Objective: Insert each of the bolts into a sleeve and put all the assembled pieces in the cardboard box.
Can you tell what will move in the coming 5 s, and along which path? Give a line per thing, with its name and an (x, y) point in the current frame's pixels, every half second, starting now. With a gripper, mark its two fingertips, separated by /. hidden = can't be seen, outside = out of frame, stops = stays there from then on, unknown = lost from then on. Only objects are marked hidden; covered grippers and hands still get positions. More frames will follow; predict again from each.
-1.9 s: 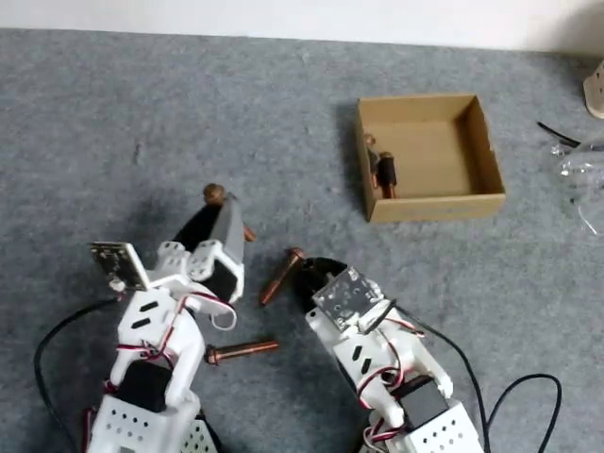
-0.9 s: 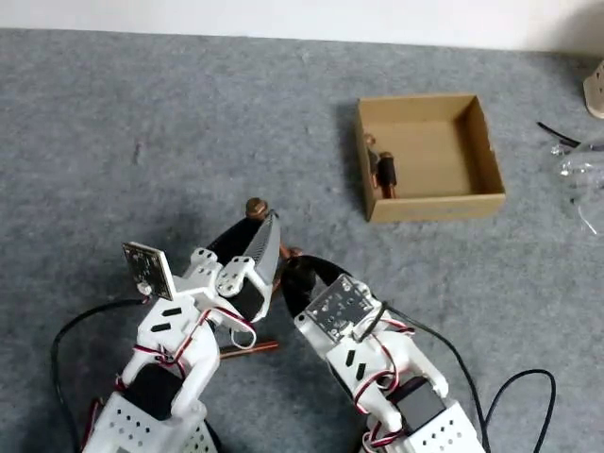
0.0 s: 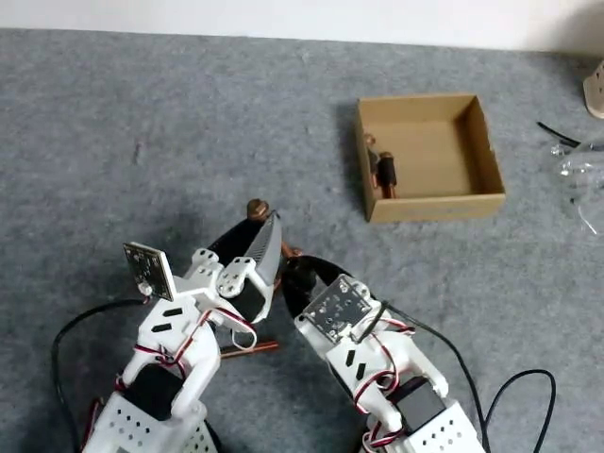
copper bolt: (272, 231) (281, 232) (288, 245) (299, 261) (307, 268) (313, 269) (324, 263) (350, 250) (370, 244) (375, 243) hidden
black sleeve: (301, 275) (304, 273) (308, 271) (310, 271) (312, 271) (313, 270) (323, 261) (348, 247) (368, 241) (373, 232) (383, 185)
left gripper: (258, 218)/(275, 212) (264, 216)/(282, 211) (274, 231)/(292, 227) (284, 247)/(302, 243) (276, 246)/(312, 246) (249, 234)/(298, 232) (211, 224)/(252, 217) (196, 224)/(217, 223) (188, 221)/(194, 221) (176, 220)/(181, 220) (173, 223)/(177, 223)
right gripper: (286, 267)/(305, 258) (289, 266)/(307, 255) (293, 263)/(311, 253) (295, 264)/(314, 255) (299, 264)/(318, 254) (300, 263)/(320, 251) (309, 255)/(328, 244) (334, 241)/(354, 232) (353, 234)/(375, 225) (358, 226)/(379, 218) (371, 183)/(391, 176)

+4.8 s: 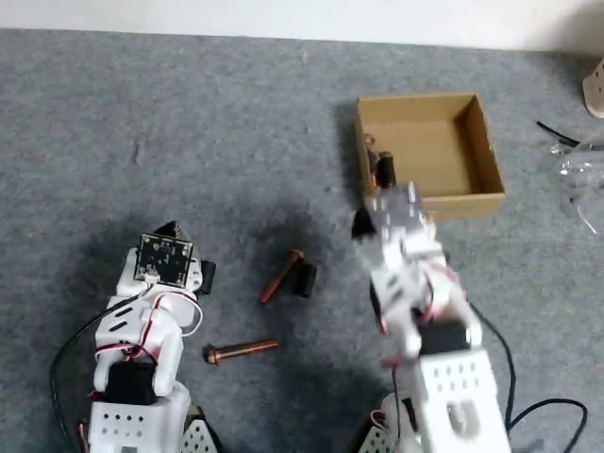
copper bolt: hidden (399, 138) (402, 143) hidden hidden hidden (462, 186) stops
black sleeve: (373, 221) (397, 130) hidden hidden hidden hidden (463, 183) stops
left gripper: (173, 223)/(177, 223) (173, 223)/(177, 223) (173, 223)/(177, 223) (173, 223)/(177, 223) (173, 223)/(177, 223) (173, 223)/(177, 223) (173, 223)/(177, 223) (170, 222)/(175, 222) (162, 220)/(167, 220) stops
right gripper: (359, 216)/(379, 209) (389, 134)/(410, 128) (391, 144)/(416, 138) (400, 149)/(432, 142) (404, 171)/(439, 163) (375, 214)/(411, 206) (346, 257)/(383, 249) (318, 275)/(355, 267) (301, 280)/(334, 269) (294, 280)/(327, 270) (296, 280)/(327, 273)

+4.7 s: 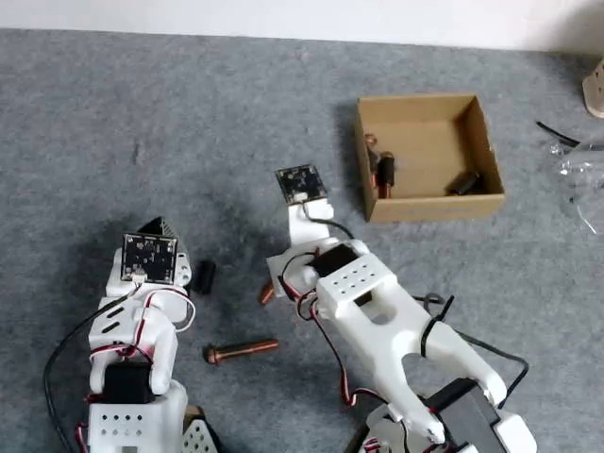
black sleeve: hidden hidden hidden hidden (327, 268) (334, 263) (353, 250) (364, 244) stops
left gripper: (159, 218)/(164, 218) (159, 218)/(164, 218) (159, 218)/(164, 218) (159, 218)/(164, 218) (182, 220)/(190, 224) (220, 233)/(229, 237) (247, 248)/(258, 253) (265, 258)/(280, 266) (278, 264)/(298, 275) (274, 262)/(294, 274) (269, 261)/(290, 273)
right gripper: (294, 279)/(327, 271) (296, 280)/(326, 275) (297, 281)/(319, 277) (303, 276)/(324, 272) (314, 269)/(335, 266) (324, 260)/(344, 257) (342, 247)/(363, 244) (353, 240)/(375, 237) stops

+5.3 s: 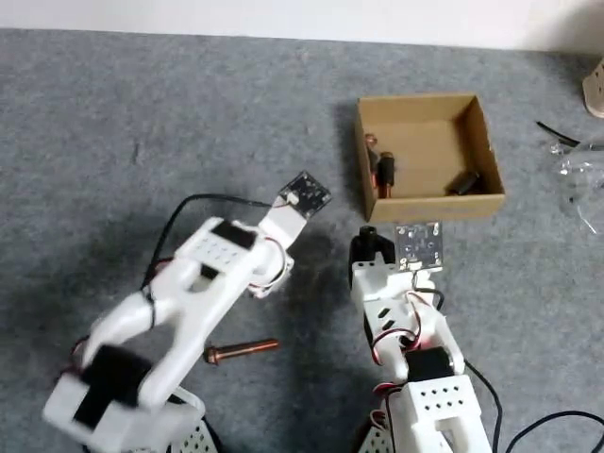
copper bolt: hidden hidden (272, 269) hidden (246, 235) (203, 192) (231, 198) (245, 200) (250, 199) (255, 199) (263, 204)
black sleeve: (367, 243) (367, 243) (367, 243) (358, 237) (340, 229) (308, 231) (298, 237) stops
left gripper: (266, 260)/(288, 273) (271, 257)/(287, 268) (271, 255)/(282, 264) (258, 245)/(271, 253) (242, 224)/(258, 228) (192, 186)/(211, 183) (221, 193)/(238, 189) (235, 195)/(252, 191) (238, 194)/(256, 190) (242, 194)/(261, 190) (250, 199)/(270, 195)
right gripper: (356, 239)/(377, 237) (356, 239)/(377, 237) (356, 239)/(377, 237) (347, 232)/(369, 229) (329, 225)/(351, 219) (296, 229)/(317, 222) (286, 235)/(306, 226) stops

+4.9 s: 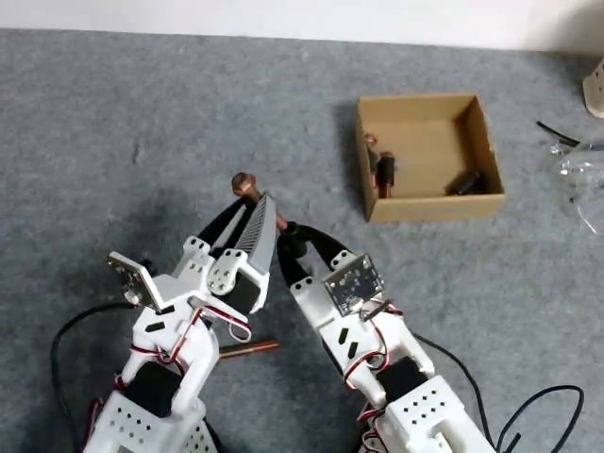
copper bolt: (261, 202) (271, 210) (278, 217) (282, 222) (286, 228) (290, 233) (303, 234) (317, 236) (327, 232) (339, 228) (375, 201)
black sleeve: (294, 239) (294, 239) (294, 241) (295, 242) (296, 241) (296, 240) (306, 237) (316, 235) (325, 230) (337, 225) (373, 197)
left gripper: (248, 197)/(268, 193) (257, 204)/(277, 200) (265, 208)/(283, 206) (270, 212)/(287, 211) (274, 217)/(291, 216) (278, 223)/(295, 221) (244, 212)/(279, 206) (210, 202)/(263, 192) (178, 202)/(199, 210) (142, 224)/(148, 225) (130, 225)/(138, 225)
right gripper: (282, 238)/(302, 227) (282, 238)/(302, 227) (282, 240)/(301, 229) (282, 240)/(301, 230) (283, 239)/(302, 230) (284, 239)/(304, 229) (294, 234)/(314, 225) (304, 229)/(324, 220) (312, 225)/(333, 216) (325, 220)/(346, 212) (360, 194)/(381, 189)

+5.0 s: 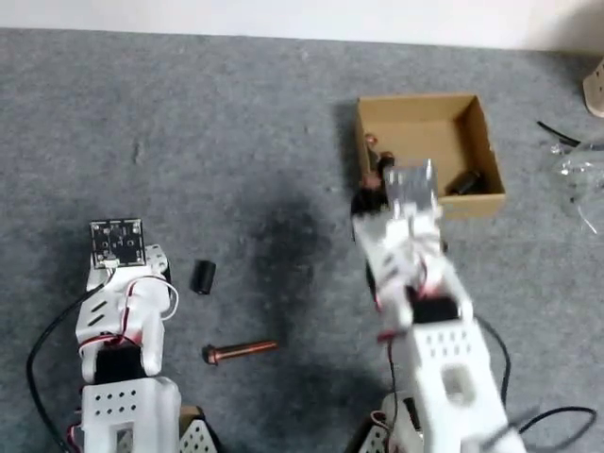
copper bolt: (375, 201) (379, 123) (422, 154) (424, 152) (419, 151) (414, 150) (402, 149) (390, 148) stops
black sleeve: (373, 197) hidden (424, 140) (426, 138) (419, 139) (413, 140) (400, 141) (386, 142) stops
left gripper: (130, 225)/(138, 225) (130, 225)/(138, 225) (130, 225)/(138, 225) (130, 225)/(138, 225) (130, 225)/(138, 225) (130, 224)/(138, 224) (130, 224)/(138, 222) (130, 223)/(139, 221) (123, 215)/(131, 212) (101, 218)/(108, 218) (92, 214)/(98, 215)
right gripper: (360, 194)/(381, 189) (369, 118)/(390, 113) (416, 138)/(437, 138) (417, 135)/(446, 137) (418, 121)/(452, 120) (397, 139)/(434, 136) (327, 219)/(359, 208) (256, 298)/(284, 279) (205, 289)/(234, 272) (192, 279)/(226, 270) (188, 271)/(224, 269)

